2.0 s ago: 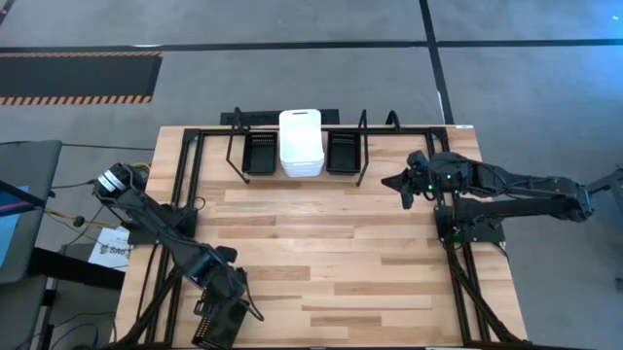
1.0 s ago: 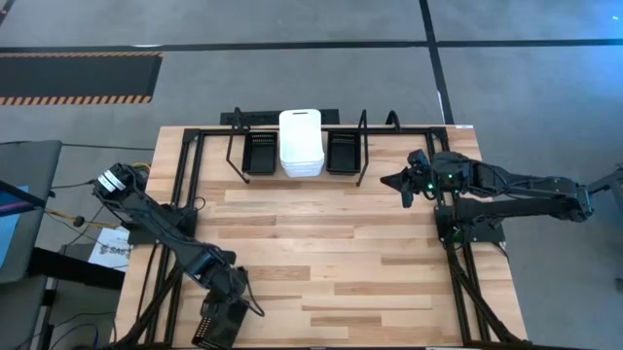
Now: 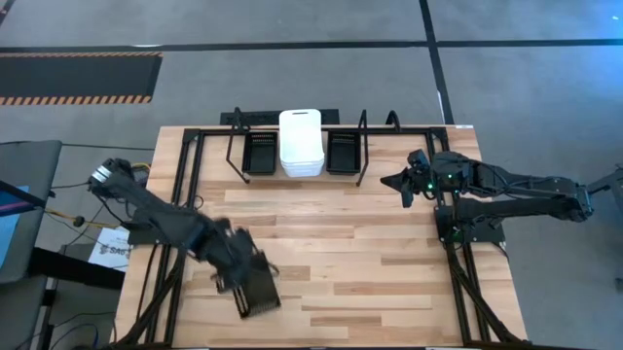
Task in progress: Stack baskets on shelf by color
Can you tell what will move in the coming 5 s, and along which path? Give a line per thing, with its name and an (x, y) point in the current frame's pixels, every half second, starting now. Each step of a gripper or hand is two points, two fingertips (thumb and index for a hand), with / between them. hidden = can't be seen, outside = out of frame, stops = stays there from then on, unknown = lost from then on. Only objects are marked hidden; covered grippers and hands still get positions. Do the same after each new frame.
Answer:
black plastic basket: (255, 289) (270, 165) (267, 142) (256, 144) (258, 143) (259, 151) (262, 154) stops
human hand: outside outside outside outside outside outside (210, 337)/(211, 320) (216, 334)/(217, 316) (219, 332)/(222, 312) outside outside
robot's left gripper: (239, 265)/(239, 265) (242, 152)/(242, 152) (243, 125)/(243, 125) (239, 124)/(239, 124) (246, 120)/(246, 120) (252, 130)/(252, 130) (256, 132)/(256, 132) (259, 127)/(259, 129) (258, 120)/(258, 127) (265, 103)/(267, 110) (273, 114)/(275, 122)
robot's right gripper: (380, 181)/(380, 180) (382, 184)/(382, 183) (383, 185)/(383, 185) (385, 179)/(385, 179) (387, 171)/(387, 170) stops

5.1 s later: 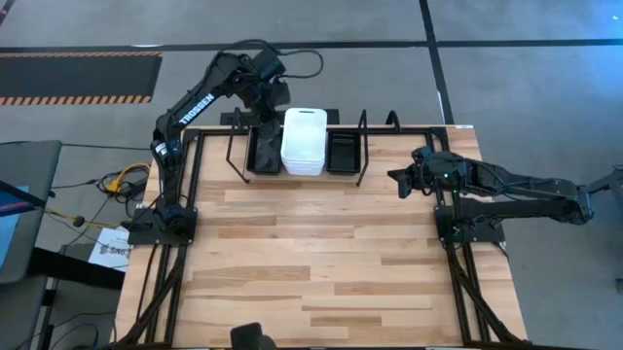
robot's left gripper: (275, 118)/(277, 125) (278, 124)/(278, 124) (266, 128)/(266, 128) (267, 124)/(267, 124) (269, 123)/(269, 123) (268, 125)/(268, 125) (266, 130)/(266, 130) (268, 143)/(268, 143) (280, 148)/(280, 148) (271, 147)/(271, 147) (275, 145)/(275, 145)

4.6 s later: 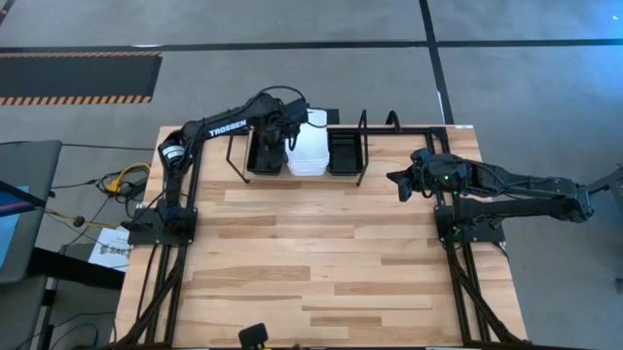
robot's left gripper: (271, 144)/(271, 144) (275, 144)/(275, 144) (261, 138)/(261, 138) (230, 170)/(230, 170) (218, 175)/(218, 175) (218, 177)/(218, 177) (246, 184)/(246, 184) (270, 179)/(270, 179) (276, 161)/(276, 161) (257, 166)/(257, 166) (238, 174)/(238, 174)
robot's right gripper: (386, 175)/(386, 175) (383, 171)/(383, 171) (381, 162)/(381, 161) (388, 144)/(388, 144) (397, 142)/(397, 142) (393, 155)/(393, 155) (382, 159)/(382, 159) (386, 153)/(386, 153) (386, 154)/(386, 154) (399, 164)/(399, 164) (422, 172)/(422, 172)

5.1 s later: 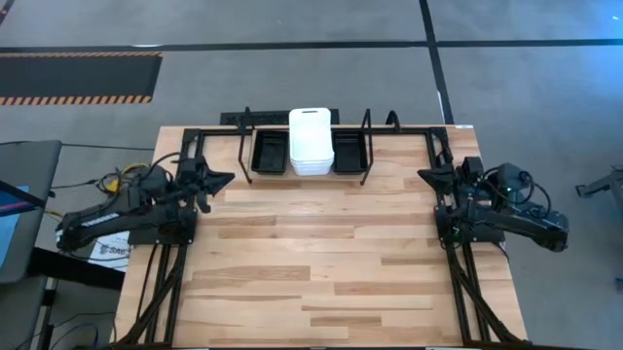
robot's left gripper: (236, 175)/(236, 175) (239, 182)/(239, 182) (240, 184)/(240, 184) (240, 184)/(240, 184) (241, 188)/(241, 188) (242, 194)/(242, 194) (241, 200)/(241, 200) (242, 209)/(242, 209) (243, 208)/(243, 208) (246, 203)/(246, 203) (246, 203)/(246, 203)
robot's right gripper: (420, 173)/(420, 172) (407, 176)/(407, 176) (395, 180)/(395, 180) (391, 179)/(391, 179) (393, 172)/(393, 171) (393, 173)/(393, 172) (389, 200)/(388, 198) (388, 201)/(388, 198) (388, 198)/(388, 195) stops

